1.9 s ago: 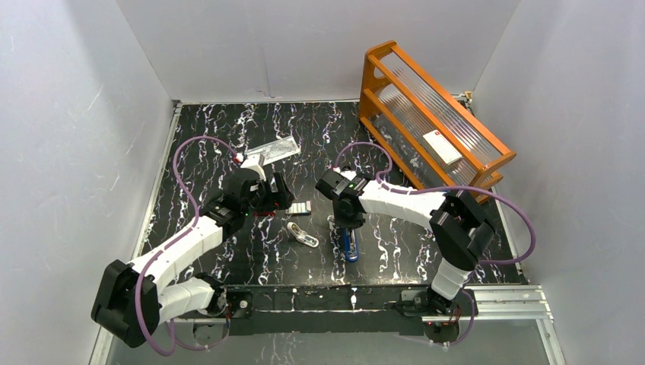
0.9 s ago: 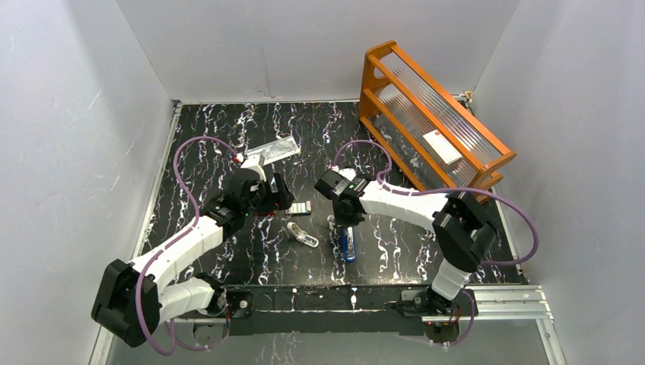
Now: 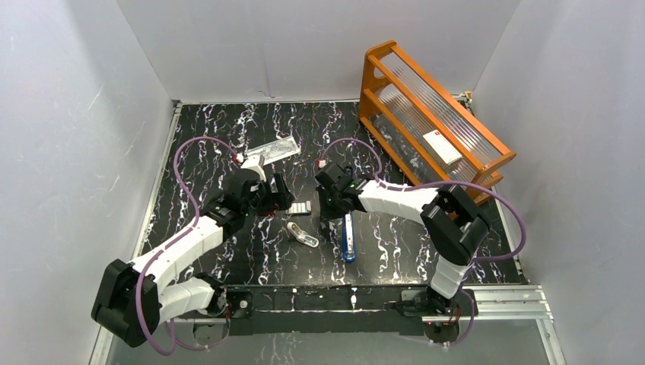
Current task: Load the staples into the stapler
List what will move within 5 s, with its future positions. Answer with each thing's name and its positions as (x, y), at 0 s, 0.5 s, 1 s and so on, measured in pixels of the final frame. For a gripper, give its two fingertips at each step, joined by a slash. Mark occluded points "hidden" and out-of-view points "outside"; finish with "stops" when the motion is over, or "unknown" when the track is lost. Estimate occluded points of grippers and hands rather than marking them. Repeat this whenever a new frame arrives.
robot's right gripper: (321, 219)/(323, 218) (318, 222)/(321, 222) (321, 221)/(330, 219) (320, 222)/(332, 220) (322, 224)/(330, 222) (323, 223)/(328, 222) (322, 223)/(329, 222) (324, 223)/(328, 222) (328, 211)/(332, 210) (350, 220)/(354, 220) (348, 222)/(352, 222)

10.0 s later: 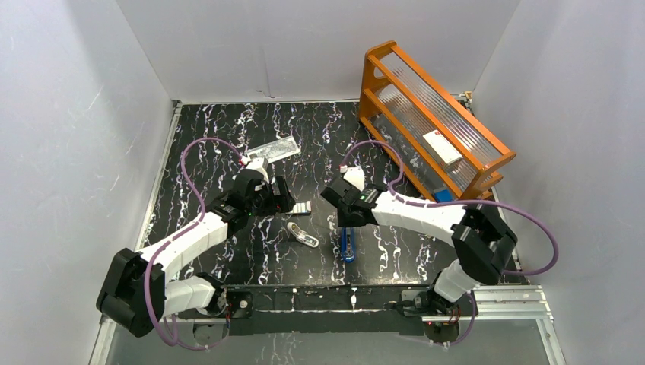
robot's right gripper: (344, 220)/(353, 220) (315, 209)/(324, 205) (294, 205)/(299, 203) (301, 205)/(306, 203) (305, 204)/(311, 202) (309, 201)/(315, 200) (305, 202)/(310, 200) (306, 203)/(313, 201) stops

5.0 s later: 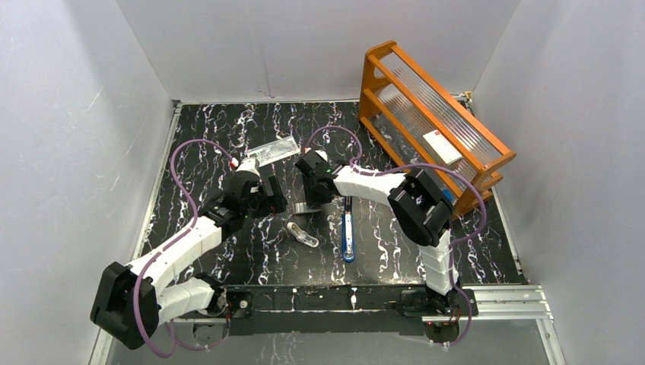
robot's left gripper: (263, 206)/(287, 202) (263, 206)/(287, 202) (263, 206)/(287, 202) (263, 206)/(287, 202) (263, 206)/(287, 202) (263, 206)/(287, 202) (263, 206)/(287, 202) (263, 206)/(287, 202) (263, 206)/(287, 202) (261, 200)/(284, 194) (253, 201)/(272, 189)
robot's right gripper: (309, 204)/(318, 202) (311, 203)/(317, 202) (313, 201)/(317, 201) (316, 211)/(321, 210) (329, 227)/(334, 226) (327, 229)/(338, 226) (327, 225)/(335, 224) (330, 225)/(335, 224) (330, 224)/(334, 223) (318, 217)/(322, 215) (305, 222)/(308, 220)

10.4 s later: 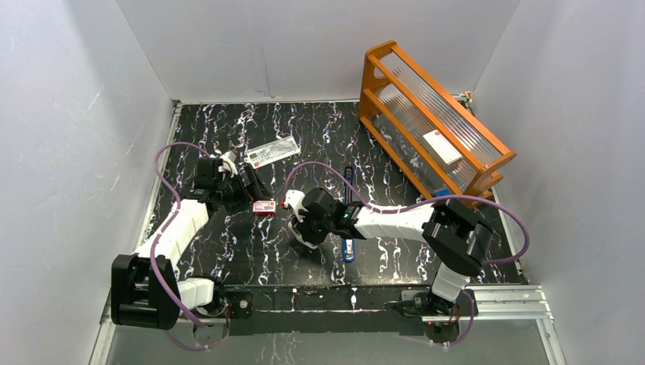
robot's left gripper: (253, 205)/(272, 196) (254, 205)/(273, 196) (272, 218)/(286, 208) (288, 222)/(299, 212) (291, 223)/(297, 217) (283, 229)/(295, 221) (292, 229)/(297, 225) (296, 231)/(301, 227) (300, 231)/(306, 225) (299, 231)/(306, 225) (297, 240)/(307, 234)
robot's right gripper: (303, 239)/(306, 234) (304, 240)/(309, 233) (306, 232)/(313, 228) (312, 251)/(319, 250) (315, 242)/(320, 241) (315, 236)/(325, 235) (312, 232)/(321, 232) (318, 229)/(328, 228) (315, 228)/(327, 227) (310, 227)/(323, 226) (314, 232)/(321, 232)

